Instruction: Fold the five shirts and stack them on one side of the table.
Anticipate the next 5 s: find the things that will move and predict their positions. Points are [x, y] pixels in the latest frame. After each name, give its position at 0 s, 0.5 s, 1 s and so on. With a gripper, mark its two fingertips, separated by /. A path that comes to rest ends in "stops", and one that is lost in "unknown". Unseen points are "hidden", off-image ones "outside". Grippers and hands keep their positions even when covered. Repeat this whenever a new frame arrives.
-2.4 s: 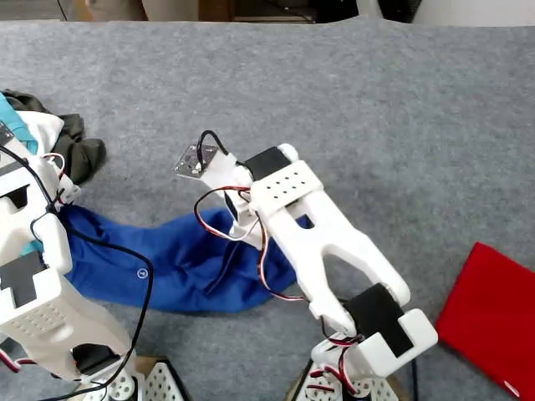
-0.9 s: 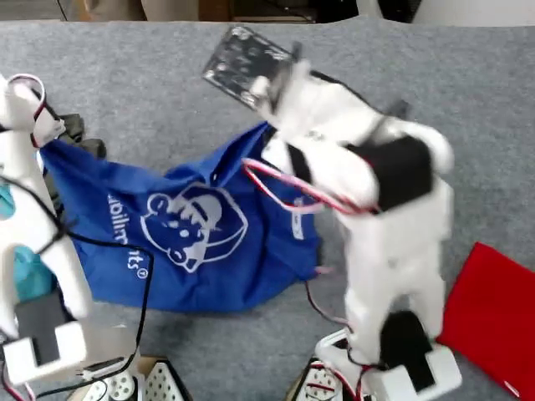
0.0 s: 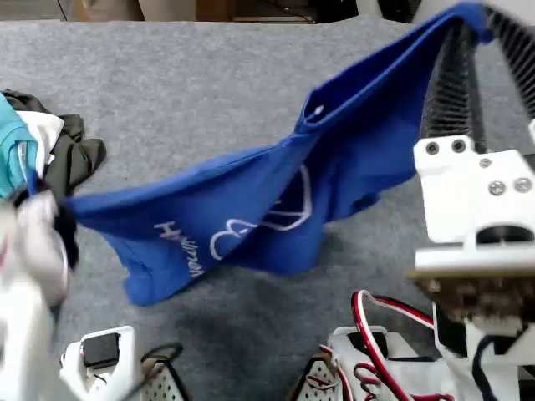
blue T-shirt: [280, 171] [294, 178] [300, 180] [279, 182] [251, 185] [241, 173] [232, 160] [224, 154] [226, 170] [228, 187] [232, 201]
left gripper: [61, 204]/[67, 202] [12, 167]/[17, 167] [0, 170]/[4, 169] [1, 156]/[5, 154] [2, 135]/[7, 133] [26, 111]/[31, 108] [51, 86]/[56, 84] [73, 74]/[78, 72] [80, 111]/[85, 108] [88, 147]/[92, 145] [94, 181]/[98, 178]
right gripper: [466, 14]/[482, 11] [506, 14]/[521, 12] [531, 10]/[533, 9] [481, 8]/[491, 6] [414, 7]/[436, 4] [378, 9]/[394, 8] [342, 11]/[352, 11] [314, 18]/[320, 20] [322, 45]/[327, 47] [330, 71]/[335, 74] [339, 108]/[344, 110]

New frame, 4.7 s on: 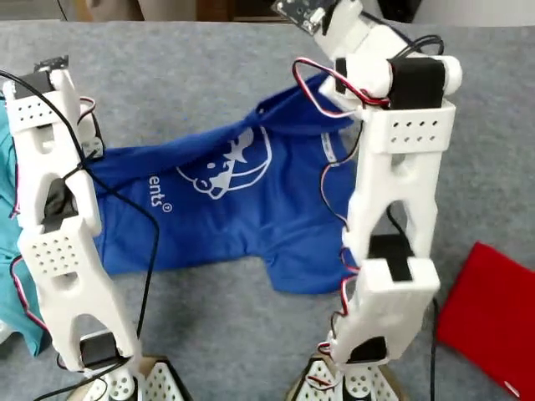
blue T-shirt: [229, 194] [233, 206] stops
left gripper: [91, 162]/[95, 160] [94, 196]/[98, 194] [101, 231]/[105, 228] [99, 230]/[103, 228] [97, 230]/[101, 227] [109, 238]/[113, 235] [105, 241]/[109, 239] [99, 243]/[109, 234] [101, 232]/[115, 218] [106, 219]/[122, 199] [112, 213]/[132, 189]
right gripper: [333, 82]/[338, 84] [342, 129]/[347, 132] [355, 200]/[360, 203] [352, 235]/[357, 238] [348, 270]/[353, 272] [348, 277]/[353, 280] [347, 277]/[353, 281] [345, 275]/[357, 283] [345, 261]/[360, 270] [346, 243]/[363, 253] [344, 219]/[362, 229]

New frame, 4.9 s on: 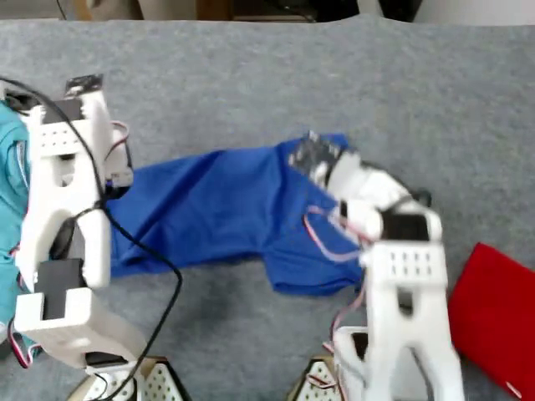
blue T-shirt: [235, 209] [235, 209] [231, 210] [222, 212] [219, 212] stops
left gripper: [110, 208]/[128, 184] [116, 226]/[134, 207] [106, 227]/[114, 218] [84, 216]/[91, 209] [74, 198]/[82, 190] [102, 189]/[114, 176] [100, 184]/[110, 174] [90, 167]/[100, 156] [94, 181]/[106, 168] [110, 239]/[122, 222] [103, 250]/[115, 238]
right gripper: [347, 229]/[365, 240] [335, 196]/[350, 203] [331, 192]/[341, 196] [332, 189]/[342, 194] [330, 189]/[340, 193] [318, 207]/[328, 211] [334, 219]/[344, 223] [335, 210]/[345, 214] [330, 173]/[340, 177] [321, 173]/[331, 177] [320, 176]/[331, 181]

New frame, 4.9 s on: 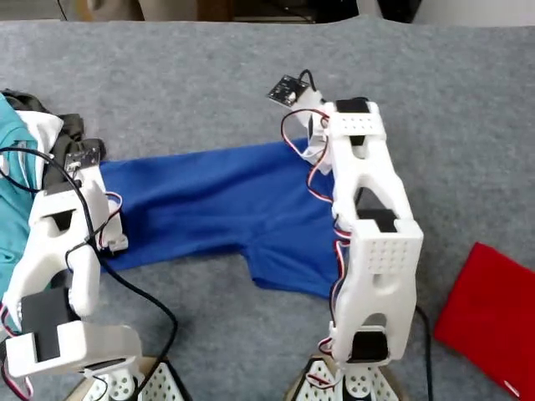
left gripper: [104, 255]/[115, 243] [102, 230]/[114, 218] [100, 206]/[113, 193] [96, 190]/[109, 176] [91, 180]/[103, 166] [88, 171]/[100, 156] [83, 162]/[95, 148] [65, 160]/[78, 144] [68, 165]/[81, 148] [84, 190]/[97, 166] [87, 220]/[100, 200]
right gripper: [320, 175]/[330, 180] [322, 180]/[332, 184] [324, 185]/[334, 189] [329, 195]/[339, 199] [336, 207]/[346, 211] [326, 211]/[336, 215] [312, 209]/[322, 214] [324, 208]/[334, 212] [321, 206]/[331, 210] [311, 196]/[321, 200] [307, 218]/[317, 222]

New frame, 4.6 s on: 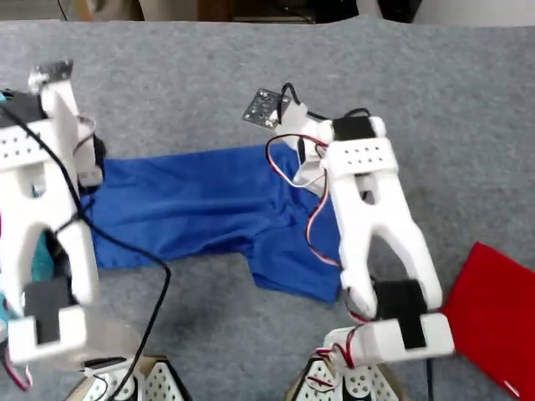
blue T-shirt: [217, 212] [216, 211] [214, 211] [202, 211] stops
left gripper: [87, 195]/[100, 170] [87, 227]/[99, 208] [87, 259]/[99, 246] [61, 250]/[70, 237] [55, 247]/[66, 231] [58, 232]/[75, 215] [52, 226]/[71, 206] [45, 228]/[62, 207] [44, 229]/[60, 208] [45, 231]/[61, 210] [47, 234]/[62, 213]
right gripper: [309, 194]/[319, 198] [307, 223]/[317, 228] [304, 253]/[314, 257] [299, 252]/[309, 256] [285, 279]/[296, 290] [267, 290]/[274, 313] [257, 289]/[261, 317] [254, 291]/[257, 313] [251, 294]/[253, 305] [253, 291]/[255, 297] [261, 262]/[263, 267]

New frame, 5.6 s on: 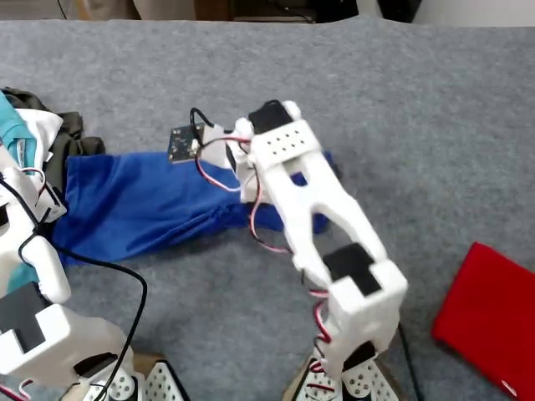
blue T-shirt: [189, 200] [188, 200] [188, 200] [188, 200] [188, 199] [187, 198] [187, 198] [188, 198] [188, 198] [194, 197] [210, 194]
right gripper: [253, 196]/[256, 201] [249, 183]/[252, 193] [250, 172]/[254, 188] [269, 169]/[277, 189] [273, 168]/[280, 185] [276, 167]/[284, 182] [283, 164]/[292, 178] [297, 164]/[309, 178] [313, 171]/[325, 181] [324, 173]/[331, 179] [343, 168]/[350, 175]

